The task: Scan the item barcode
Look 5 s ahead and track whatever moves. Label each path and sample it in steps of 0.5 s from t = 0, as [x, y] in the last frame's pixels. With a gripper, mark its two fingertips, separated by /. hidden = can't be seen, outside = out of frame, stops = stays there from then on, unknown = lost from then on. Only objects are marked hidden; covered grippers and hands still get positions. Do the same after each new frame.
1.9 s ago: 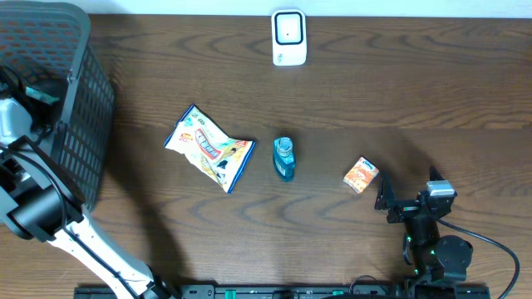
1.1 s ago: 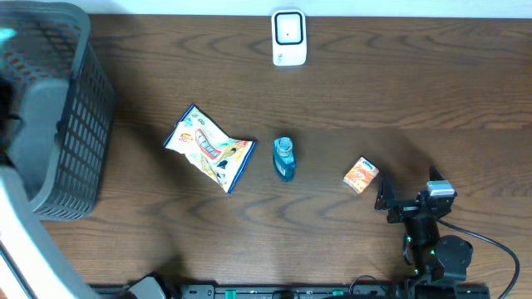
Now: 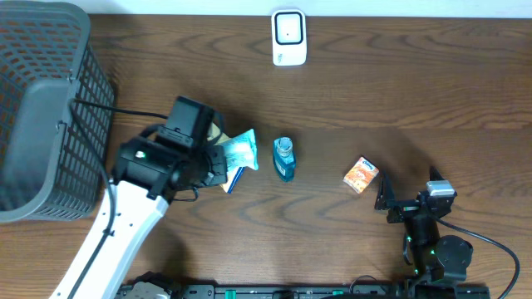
light teal wipes packet: [234, 153] [243, 164] [255, 183] [260, 192] stops
robot's left gripper: [215, 168]/[217, 168] [226, 178]/[228, 178] [208, 164]/[246, 156] [93, 39]/[141, 6] [8, 35]/[84, 8] [12, 134]/[100, 133] outside outside/[70, 284] outside outside/[51, 263] [57, 191]/[120, 192]
robot's right gripper: [384, 170]/[429, 167] [384, 170]/[429, 167] [384, 170]/[429, 167] [384, 170]/[429, 167] [384, 170]/[429, 167] [347, 195]/[371, 179] [348, 215]/[358, 186] [353, 172]/[373, 149] [330, 157]/[355, 129] [331, 129]/[359, 99] [275, 105]/[318, 98]

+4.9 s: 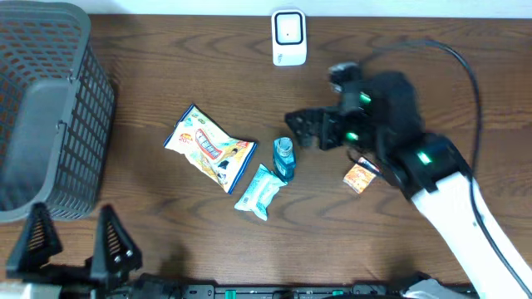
light teal wipes packet: [260, 192] [260, 192] [260, 192] [259, 193] [256, 195] [249, 200] [246, 203] stops
blue mouthwash bottle: [283, 159] [283, 159] [283, 159] [282, 162] [278, 162] [269, 160] [268, 154] [269, 150] [269, 150] [269, 150] [274, 149]
robot's left gripper: [44, 199]/[109, 201] [107, 171]/[160, 170] [133, 171]/[180, 171] [137, 178]/[183, 177] [141, 188]/[186, 187] [145, 220]/[188, 219] stops
robot's right gripper: [285, 115]/[324, 108] [260, 105]/[302, 95] [262, 141]/[298, 129] [265, 162]/[299, 149] [271, 159]/[288, 154] [262, 146]/[275, 143] [264, 145]/[280, 139] [262, 125]/[302, 123] [261, 130]/[300, 125] [258, 137]/[296, 139] [268, 130]/[301, 137]

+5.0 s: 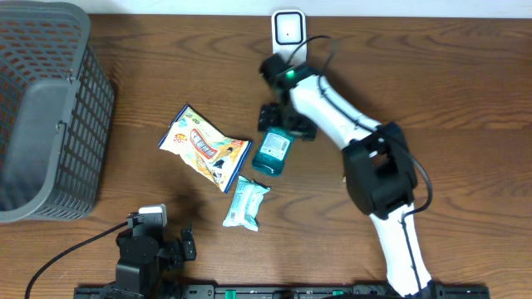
blue mouthwash bottle: [274, 149] [274, 149] [274, 149] [282, 147] [298, 123] [312, 124] [326, 115] [334, 110] hidden hidden [307, 15]
robot's right gripper: [268, 130]/[301, 137] [266, 126]/[297, 136] [273, 128]/[295, 138] [278, 126]/[299, 133] [294, 95]/[319, 104] [308, 91]/[336, 100] [319, 91]/[347, 101] [342, 41]/[371, 54] outside outside outside/[311, 0]

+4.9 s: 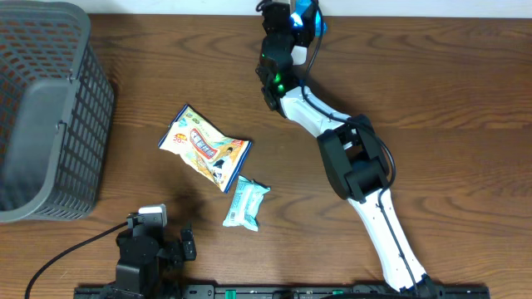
blue mouthwash bottle: [307, 16] [310, 14] [313, 12] [316, 12] hidden hidden [527, 182] stops
robot's right gripper: outside/[313, 0] outside outside outside [482, 24]/[496, 26] outside outside [415, 13]/[439, 15] outside [372, 61]/[435, 65] [350, 101]/[370, 86]

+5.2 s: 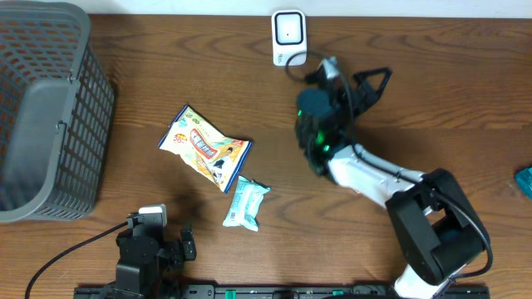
small orange tissue pack: [361, 174] [361, 174] [361, 174] [361, 174] [361, 174] hidden hidden hidden [306, 178] [279, 199] [270, 199]
robot's right gripper: [371, 84]/[391, 67] [392, 23]/[430, 5] [351, 96]/[400, 80] [324, 160]/[357, 152] [330, 177]/[363, 164] [333, 187]/[361, 176] [352, 182]/[369, 173] [344, 176]/[344, 176] [304, 179]/[305, 180] [272, 187]/[272, 187] [265, 186]/[265, 186]

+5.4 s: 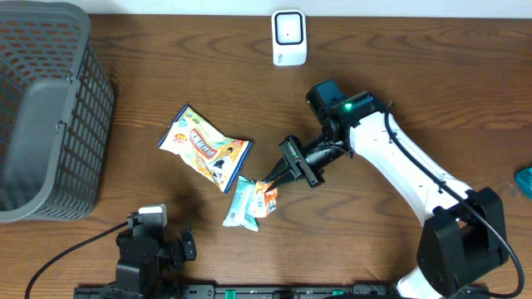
small orange tissue pack: [263, 199] [275, 189] [282, 135] [287, 65] [284, 31] [293, 22] [376, 27] [477, 34] hidden hidden hidden
robot's right gripper: [264, 186]/[264, 186] [275, 182]/[275, 182] [277, 139]/[277, 139] [284, 65]/[284, 65] [277, 38]/[277, 38] [293, 33]/[293, 33] [284, 38]/[284, 38] [404, 28]/[404, 28] outside [476, 90]/[512, 112] [288, 87]/[312, 91]

